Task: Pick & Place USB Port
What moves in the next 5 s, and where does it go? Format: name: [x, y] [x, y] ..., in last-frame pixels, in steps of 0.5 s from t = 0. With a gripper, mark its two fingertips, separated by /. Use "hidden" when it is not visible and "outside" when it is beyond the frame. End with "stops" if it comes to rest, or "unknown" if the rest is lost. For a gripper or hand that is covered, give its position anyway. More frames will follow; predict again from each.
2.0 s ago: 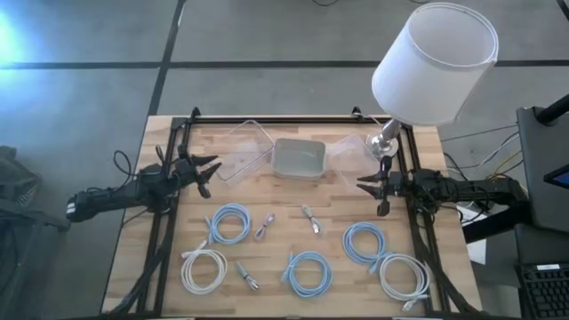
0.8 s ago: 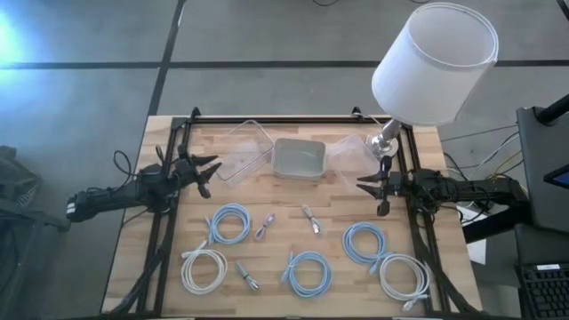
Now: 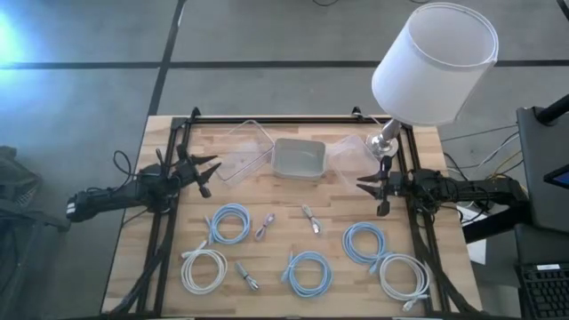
robot's left gripper: [218, 157]/[221, 163] [218, 159]/[221, 163] [218, 159]/[219, 164] [219, 157]/[221, 164] [229, 162]/[231, 170] [235, 164]/[237, 175] [241, 166]/[242, 178] [248, 183]/[247, 195] [252, 196]/[250, 208] [243, 214]/[243, 224] [220, 244]/[223, 253]
robot's right gripper: [356, 185]/[357, 180] [356, 184]/[357, 181] [356, 184]/[357, 180] [356, 184]/[357, 181] [356, 184]/[357, 180] [364, 172]/[365, 168] [364, 170]/[366, 163] [334, 176]/[336, 164] [320, 181]/[321, 169] [314, 184]/[315, 172] [314, 184]/[315, 172]

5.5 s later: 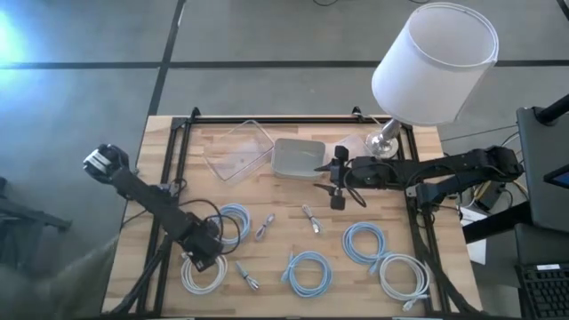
white coiled cable: [204, 270] [203, 270] [199, 273] [224, 226] [234, 166] [239, 150] [241, 146] [240, 147] stops
robot's left gripper: [195, 249]/[200, 258] [197, 249]/[200, 259] [194, 254]/[195, 256] [220, 199]/[221, 202] [224, 143]/[226, 145] [225, 121]/[228, 123] [236, 133]/[238, 135] [233, 133]/[237, 136] [231, 128]/[239, 136] [237, 140]/[244, 149] [245, 130]/[251, 138]
robot's right gripper: [313, 183]/[314, 171] [313, 184]/[314, 171] [313, 184]/[315, 171] [313, 184]/[314, 172] [313, 184]/[315, 172] [314, 184]/[315, 172] [315, 185]/[316, 174] [315, 186]/[316, 174] [315, 186]/[316, 174] [316, 189]/[317, 177] [336, 207]/[338, 197]

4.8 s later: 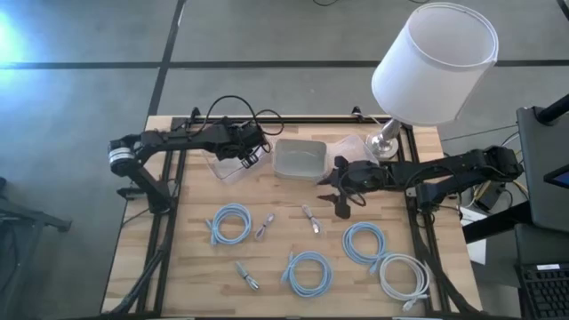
white coiled cable: [404, 279] [404, 279] [404, 279] [404, 279] [403, 276] [373, 264] [344, 245] [327, 193] [324, 183] [320, 178] [313, 176]
blue coiled cable: [365, 244] [365, 244] [365, 244] [365, 244] [365, 244] [357, 236] [352, 231] stops
robot's left gripper: [238, 135]/[244, 143] [258, 124]/[264, 133] [265, 120]/[271, 130] [265, 120]/[271, 130] [265, 121]/[271, 131] [265, 121]/[271, 131] [276, 138]/[281, 148] [292, 161]/[294, 171] [302, 167]/[303, 176] stops
robot's right gripper: [318, 197]/[319, 186] [361, 223]/[364, 213] [392, 255]/[396, 246] [400, 262]/[405, 254] [401, 258]/[403, 255] [390, 268]/[390, 268] [352, 227]/[352, 227] [342, 177]/[342, 177] [336, 164]/[336, 164] [334, 165]/[334, 165] [325, 165]/[325, 165]

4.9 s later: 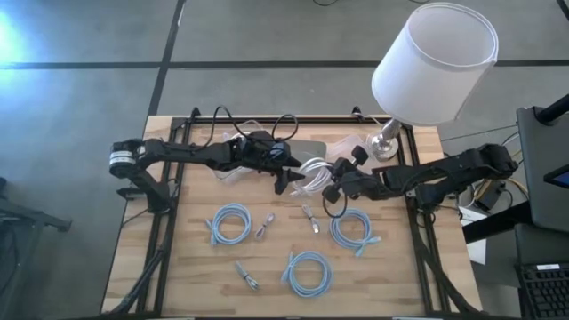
white coiled cable: [241, 152] [241, 152] [241, 152] [241, 152] [241, 152] [243, 155] [246, 165] stops
white coiled cable: [314, 176] [308, 175] [302, 173] [279, 163] [250, 149] [246, 152] [246, 161] stops
large clear plastic container: [238, 151] [238, 151] [238, 151] [238, 151] [239, 151] [240, 153] [246, 162] stops
robot's left gripper: [303, 164]/[305, 174] [302, 164]/[303, 167] [299, 164]/[299, 166] [268, 151]/[269, 152] [240, 140]/[241, 142] [242, 146]/[243, 147] [231, 150]/[234, 152] [229, 142]/[234, 148] [240, 148]/[244, 154] [248, 179]/[248, 187] [253, 200]/[252, 209]
robot's right gripper: [326, 165]/[326, 165] [320, 167]/[321, 165] [322, 165]/[326, 159] [330, 165]/[334, 158] [331, 166]/[335, 160] [332, 168]/[336, 161] [332, 167]/[335, 161] [331, 167]/[335, 161] [331, 168]/[335, 162] [322, 180]/[327, 170] [320, 180]/[324, 169]

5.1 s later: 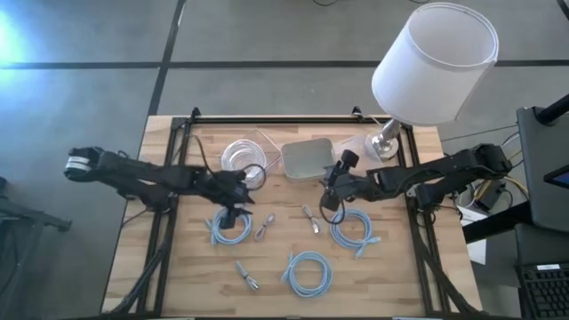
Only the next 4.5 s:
blue coiled cable: [230, 224] [231, 226] [232, 227] [239, 223] [255, 210] [268, 194] [271, 183] [272, 189] [274, 196] [277, 198]
small bundled USB cable: [265, 227] [265, 227] [265, 227] [268, 227] [277, 227] [284, 227] stops
robot's left gripper: [255, 203]/[253, 212] [253, 205]/[250, 214] [248, 206]/[246, 213] [252, 209]/[252, 209] [262, 186]/[262, 187] [261, 168]/[261, 169] [260, 157]/[261, 158] [265, 172]/[265, 172] [273, 175]/[273, 175] [272, 174]/[272, 174]
robot's right gripper: [319, 179]/[323, 169] [318, 179]/[322, 168] [318, 179]/[322, 168] [318, 179]/[322, 168] [307, 184]/[312, 174] [305, 186]/[310, 176] [289, 193]/[292, 184] [281, 186]/[284, 176] [281, 197]/[281, 188] [286, 210]/[283, 199]

